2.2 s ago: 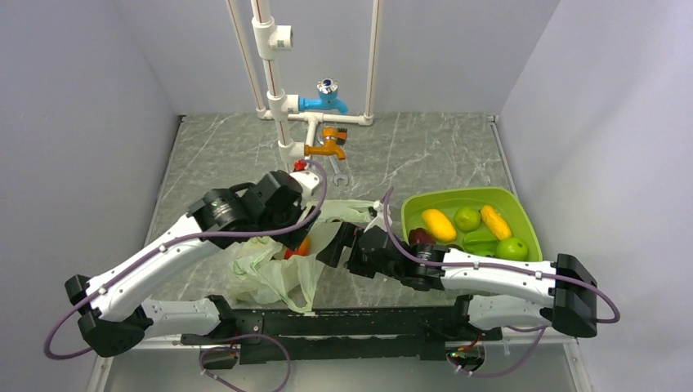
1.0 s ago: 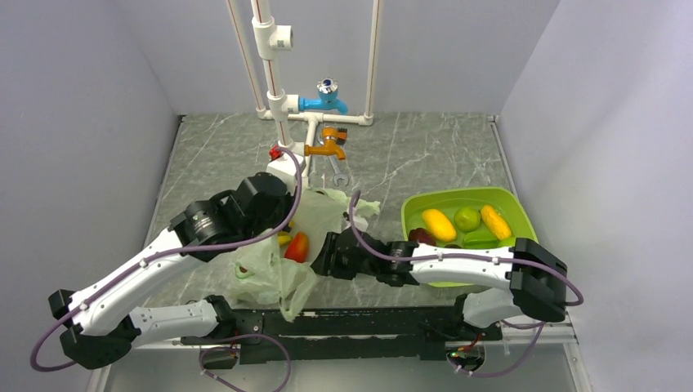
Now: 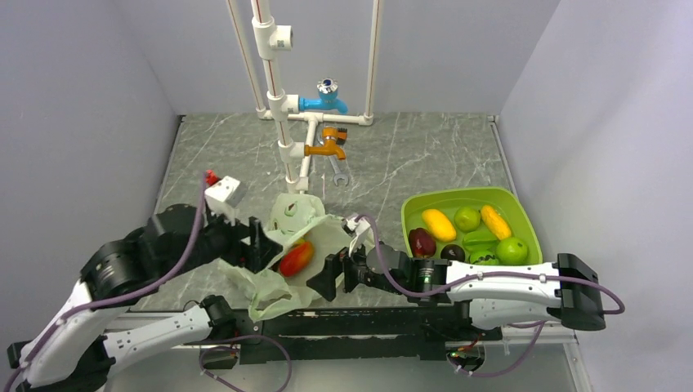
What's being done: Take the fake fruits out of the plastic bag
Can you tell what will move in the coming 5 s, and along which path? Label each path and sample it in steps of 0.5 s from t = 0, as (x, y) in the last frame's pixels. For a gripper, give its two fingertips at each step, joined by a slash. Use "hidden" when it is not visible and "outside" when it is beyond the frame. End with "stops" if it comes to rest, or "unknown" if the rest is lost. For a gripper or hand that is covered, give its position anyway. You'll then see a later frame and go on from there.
red-orange mango: (296, 259) (294, 262) (293, 263) hidden hidden hidden hidden (318, 259) hidden hidden hidden
robot's left gripper: (253, 231)/(282, 246) (257, 271)/(280, 283) (262, 297)/(262, 297) (277, 306)/(277, 306) (270, 304)/(270, 304) (263, 300)/(263, 300) (262, 298)/(262, 298) (261, 287)/(261, 287) stops
robot's right gripper: (307, 282)/(328, 264) (269, 290)/(280, 276) (278, 288)/(295, 270) (287, 281)/(311, 259) (284, 285)/(296, 254) (281, 271)/(290, 245) (290, 271)/(296, 253) (297, 281)/(303, 260) (366, 211)/(384, 203) (425, 204)/(444, 210) (407, 199)/(424, 202)

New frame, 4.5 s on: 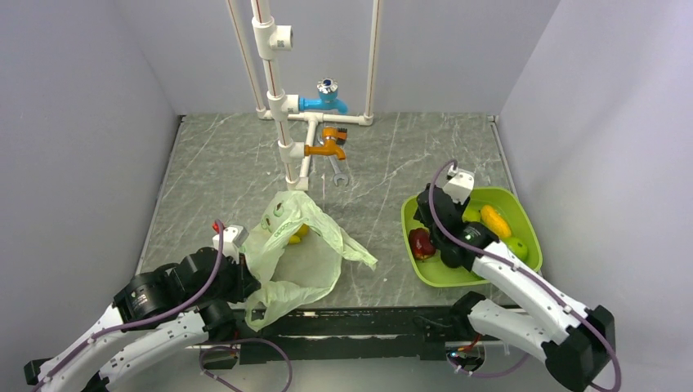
light green plastic bag: (297, 257) (297, 257) (297, 257) (297, 257) (299, 259) (298, 260) (292, 261) (283, 265) (285, 262) (298, 250) (303, 243)
robot's left gripper: (259, 284)/(259, 284) (259, 284)/(259, 284) (259, 284)/(259, 284) (259, 283)/(259, 283) (266, 287)/(266, 287) (260, 289)/(260, 289) (253, 288)/(253, 288) (245, 299)/(245, 299) (245, 302)/(245, 302) (272, 291)/(272, 291) (324, 256)/(324, 256)
robot's right gripper: (425, 204)/(444, 210) (407, 198)/(424, 202) (410, 214)/(427, 219) (403, 207)/(434, 211) (313, 279)/(324, 249) (287, 279)/(296, 262) (256, 279)/(273, 251) (251, 288)/(265, 260) (274, 265)/(279, 258) (320, 241)/(326, 237) (367, 232)/(376, 230)

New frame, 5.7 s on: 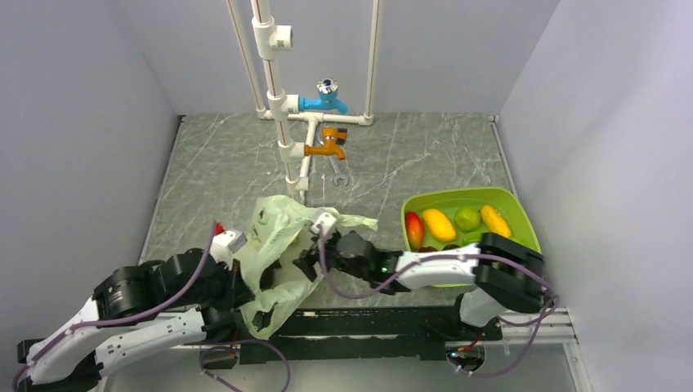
light green plastic bag: (286, 260) (289, 262) (294, 259) (316, 256) (311, 261) (308, 263) (307, 265) (303, 269) stops
small dark red fruit: (275, 264) hidden (289, 260) (294, 263) hidden hidden (289, 265) hidden hidden hidden hidden
robot's left gripper: (254, 296)/(254, 296) (246, 297)/(246, 297) (257, 288)/(257, 288) (276, 279)/(276, 279) (267, 291)/(267, 291) (261, 293)/(261, 293) (250, 285)/(250, 285) (248, 293)/(248, 293) (251, 300)/(251, 300) (248, 296)/(248, 296) (250, 294)/(250, 294)
robot's right gripper: (293, 262)/(310, 240) (292, 265)/(313, 240) (317, 265)/(332, 229) (325, 271)/(342, 243) (303, 275)/(312, 262) (296, 293)/(305, 270) (308, 341)/(308, 323) (301, 307)/(306, 289) (276, 312)/(282, 296) (265, 280)/(282, 260) (254, 279)/(273, 256)

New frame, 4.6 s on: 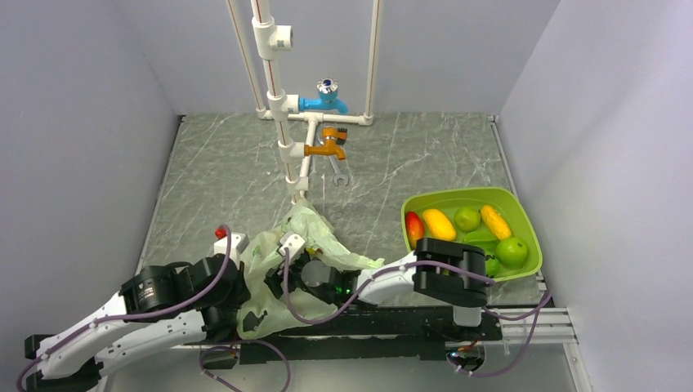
light green plastic bag: (297, 271) (298, 270) (301, 270) (302, 270) (304, 270) (305, 271) (306, 271) (306, 271) (314, 265) (319, 260) (321, 258)
dark purple round fruit: hidden hidden hidden hidden hidden (307, 277) (308, 280) (310, 284) (311, 274) (318, 255) (375, 207)
robot's left gripper: (249, 295)/(249, 295) (249, 292)/(249, 292) (249, 291)/(249, 291) (250, 290)/(250, 290) (252, 288)/(252, 288) (254, 301)/(254, 301) (256, 307)/(256, 307) (254, 306)/(254, 306) (254, 294)/(254, 294) (270, 271)/(270, 271) (266, 267)/(266, 267)
robot's right gripper: (261, 276)/(279, 256) (254, 282)/(271, 259) (262, 278)/(275, 261) (283, 269)/(298, 253) (291, 272)/(310, 256) (307, 274)/(329, 252) (298, 290)/(315, 267) (298, 283)/(310, 267) (304, 282)/(316, 264) (305, 271)/(316, 252) (353, 198)/(373, 189)

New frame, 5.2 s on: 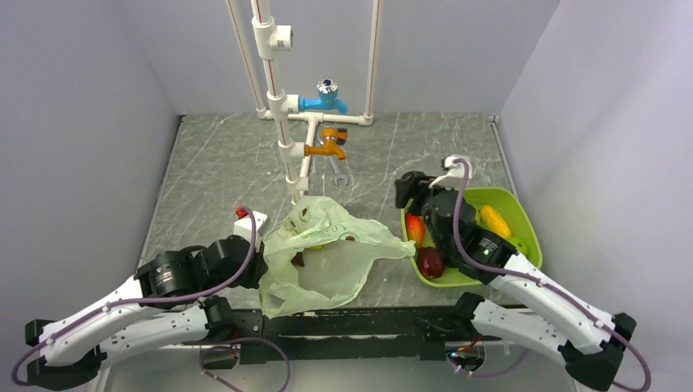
light green plastic bag: (323, 258) (322, 258) (322, 258) (324, 258) (318, 264) (305, 269) stops
dark purple round fruit: (412, 183) (455, 222) (458, 228) (457, 233) hidden (457, 233) stops
robot's left gripper: (266, 267)/(266, 267) (266, 266)/(266, 266) (266, 266)/(266, 266) (269, 268)/(269, 268) (265, 288)/(265, 288) (257, 293)/(257, 293) stops
robot's right gripper: (399, 180)/(421, 182) (455, 213)/(470, 228) (455, 214)/(476, 234) (434, 192)/(458, 206) (357, 222)/(372, 208) (309, 287)/(314, 273) (308, 279)/(311, 271) (290, 281)/(306, 254) (278, 267)/(296, 241) (277, 254)/(285, 243) (288, 259)/(296, 247)

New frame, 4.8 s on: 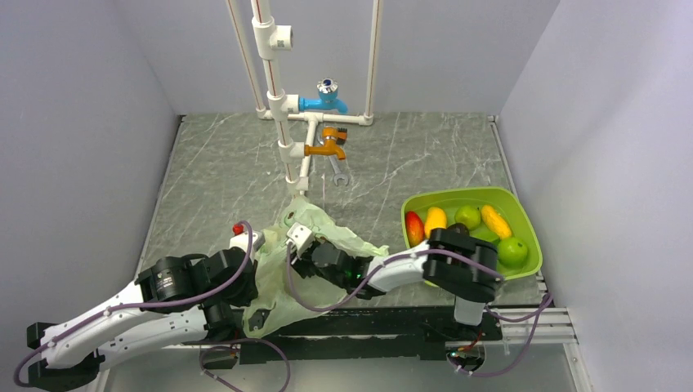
light green plastic bag: (302, 267) (305, 267) (305, 267) (308, 266) (311, 265) (313, 264) stops
small dark red fruit: hidden (305, 280) (312, 309) (319, 297) (326, 283) (334, 265) hidden hidden (435, 240) (431, 242) hidden
robot's left gripper: (256, 293)/(256, 293) (257, 292)/(257, 292) (256, 290)/(256, 290) (266, 289)/(266, 289) stops
robot's right gripper: (287, 258)/(296, 246) (296, 278)/(303, 265) (298, 309)/(301, 297) (301, 278)/(304, 271) (306, 272)/(305, 270) (328, 244)/(331, 238) (408, 206)/(421, 212) (455, 203)/(467, 212) (436, 204)/(463, 219) (417, 195)/(447, 204) (353, 225)/(372, 208)

